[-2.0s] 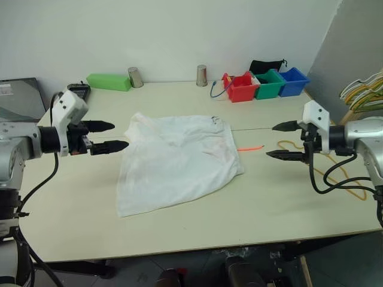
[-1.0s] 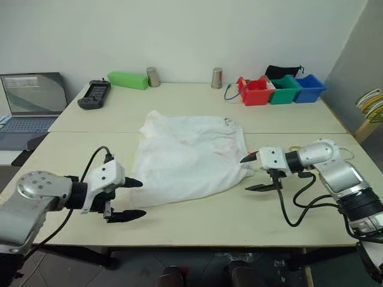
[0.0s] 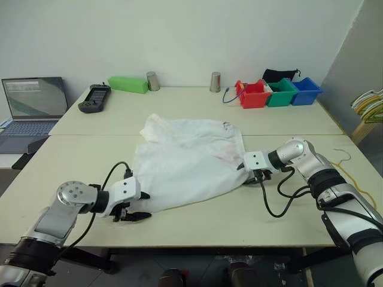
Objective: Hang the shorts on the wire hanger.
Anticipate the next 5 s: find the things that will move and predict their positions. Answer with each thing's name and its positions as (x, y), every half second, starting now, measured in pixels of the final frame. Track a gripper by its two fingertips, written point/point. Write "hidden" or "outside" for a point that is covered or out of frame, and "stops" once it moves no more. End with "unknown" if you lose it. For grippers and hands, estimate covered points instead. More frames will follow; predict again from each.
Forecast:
white shorts: (187, 161) (192, 173) (181, 141) (167, 116) (177, 153) (186, 190) (187, 195) (188, 196) (190, 201) (186, 204) (184, 209)
yellow wire hanger: (331, 177) (331, 177) (325, 172) (319, 168) (326, 176) (331, 180) (330, 181) (329, 180) (329, 180) (327, 178) (320, 172)
left gripper: (150, 197)/(152, 215) (144, 219)/(149, 228) (123, 121)/(125, 126) (107, 113)/(108, 116) (119, 196)/(122, 201) (124, 241)/(128, 250) (123, 237)/(126, 243) (124, 230)/(126, 236) (130, 231)/(126, 243) (142, 216)/(129, 249) (212, 146)/(222, 171)
right gripper: (237, 169)/(241, 183) (251, 187)/(250, 195) (236, 123)/(234, 127) (216, 110)/(215, 114) (227, 170)/(227, 174) (248, 211)/(247, 218) (246, 224)/(244, 231) (248, 231)/(245, 242) (245, 242)/(251, 257) (244, 218)/(256, 249) (297, 160)/(282, 176)

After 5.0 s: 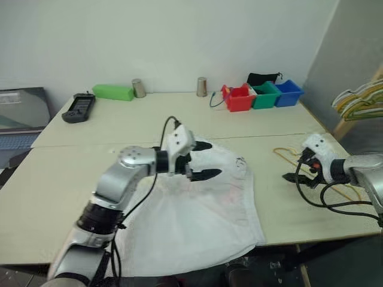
white shorts: (184, 209) (172, 212) stops
yellow wire hanger: (320, 172) (297, 160) (299, 160) (301, 161) (303, 162) (304, 162) (301, 160) (290, 149) (269, 123) (255, 96) (232, 93)
left gripper: (212, 146)/(222, 171) (244, 145)/(256, 170) (241, 148)/(254, 172) (244, 146)/(258, 170) (247, 143)/(262, 168) (246, 142)/(260, 168) (243, 143)/(257, 167) (214, 125)/(229, 146) (170, 94)/(187, 112) (162, 87)/(177, 105) (165, 93)/(176, 111)
right gripper: (297, 160)/(282, 176) (329, 146)/(317, 165) (327, 154)/(317, 175) (329, 160)/(320, 174) (331, 166)/(324, 174) (333, 171)/(329, 175) (332, 173)/(330, 175) (321, 156)/(319, 159) (301, 120)/(300, 124) (287, 89)/(286, 93) (272, 78)/(271, 82)

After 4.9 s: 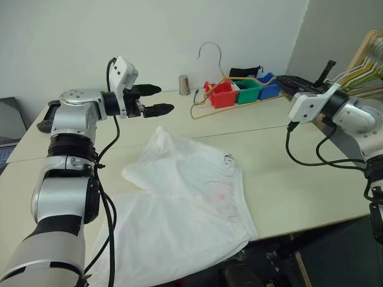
yellow wire hanger: (237, 92) (214, 99) (206, 101) (205, 102) (200, 106) (197, 113) (208, 131) (211, 136) (213, 134) (216, 132) (229, 134)
left gripper: (162, 90)/(174, 107) (178, 106)/(185, 126) (184, 118)/(187, 133) (185, 125)/(187, 130) (180, 126)/(182, 130) (173, 125)/(174, 129) (184, 133)/(184, 136) (186, 135)/(187, 139) (187, 134)/(188, 138) (194, 128)/(195, 139) (189, 121)/(193, 145)
right gripper: (276, 78)/(275, 81) (256, 79)/(256, 83) (250, 79)/(249, 83) (250, 78)/(249, 82) (254, 77)/(248, 94) (259, 85)/(248, 115) (252, 105)/(246, 133) (251, 111)/(247, 138) (254, 123)/(252, 134) (255, 129)/(255, 132) (263, 145)/(261, 148)

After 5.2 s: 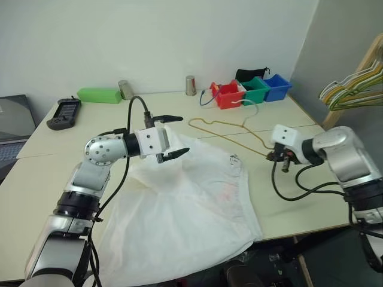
white shorts: (180, 210) (183, 208) (188, 206) (188, 206) (188, 205) (190, 204) (187, 202) (184, 200) (187, 189) (191, 178) (193, 170)
yellow wire hanger: (238, 135) (291, 185) (322, 227) (302, 216) (288, 218) (284, 213) (273, 200) (263, 186) (250, 154) (229, 136) (210, 122)
left gripper: (183, 118)/(190, 149) (189, 149)/(200, 179) (189, 168)/(200, 199) (189, 167)/(200, 198) (188, 169)/(197, 201) (186, 170)/(195, 202) (186, 168)/(195, 200) (186, 167)/(196, 199) (180, 136)/(190, 168) (170, 100)/(180, 133) (164, 78)/(173, 110)
right gripper: (267, 155)/(266, 158) (318, 225)/(317, 228) (355, 283)/(354, 286) (324, 272)/(323, 276) (307, 275)/(306, 278) (299, 264)/(297, 267) (280, 242)/(279, 244) (262, 219)/(261, 222) (256, 183)/(255, 185) (248, 158)/(247, 160) (239, 137)/(238, 140)

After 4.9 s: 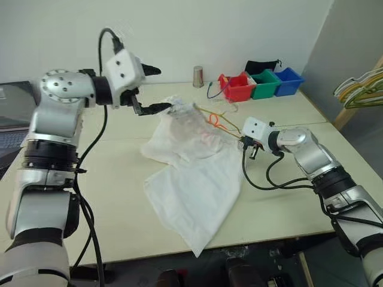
white shorts: (194, 170) (189, 172) (188, 173) (188, 174) (188, 174) (188, 177) (186, 179) (184, 181) (186, 182) (186, 181) (186, 178)
yellow wire hanger: (212, 121) (198, 124) (191, 124) (189, 125) (190, 126) (189, 132) (187, 135) (181, 128) (180, 130) (181, 128) (172, 120)
left gripper: (162, 72)/(172, 105) (172, 101)/(174, 130) (174, 109)/(174, 136) (175, 117)/(175, 128) (174, 122)/(175, 127) (173, 128)/(175, 133) (168, 137)/(170, 139) (162, 139)/(163, 141) (160, 141)/(162, 142) (160, 139)/(162, 141) (155, 132)/(156, 134)
right gripper: (241, 138)/(240, 141) (232, 134)/(230, 137) (226, 131)/(226, 134) (224, 130)/(223, 133) (223, 131)/(223, 135) (224, 124)/(220, 145) (245, 133)/(237, 156) (220, 141)/(211, 152) (220, 145)/(211, 154) (206, 145)/(205, 148) (211, 143)/(210, 145)

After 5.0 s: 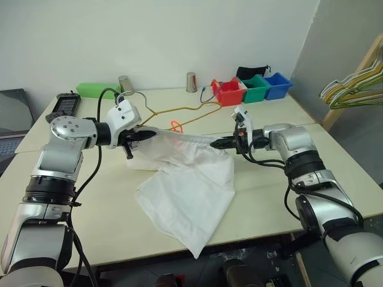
white shorts: (186, 178) (193, 184) (194, 186) (197, 185) (206, 183) (206, 182) stops
yellow wire hanger: (172, 120) (168, 140) (169, 148) (178, 150) (195, 149) (195, 149) (195, 150) (195, 150) (194, 151) (190, 149) (196, 149)
left gripper: (155, 132)/(156, 134) (153, 154)/(154, 157) (151, 158)/(153, 161) (156, 154)/(157, 157) (176, 150)/(177, 152) (176, 150)/(177, 152) (176, 150)/(178, 152) (176, 151)/(177, 153) (175, 152)/(177, 155) (173, 152)/(174, 154) (176, 151)/(177, 153)
right gripper: (211, 143)/(210, 145) (227, 135)/(223, 141) (226, 141)/(223, 146) (220, 141)/(217, 146) (213, 141)/(211, 148) (224, 140)/(222, 154) (236, 139)/(234, 160) (237, 141)/(236, 161) (237, 148)/(235, 154) (233, 143)/(231, 147) (212, 142)/(211, 147)

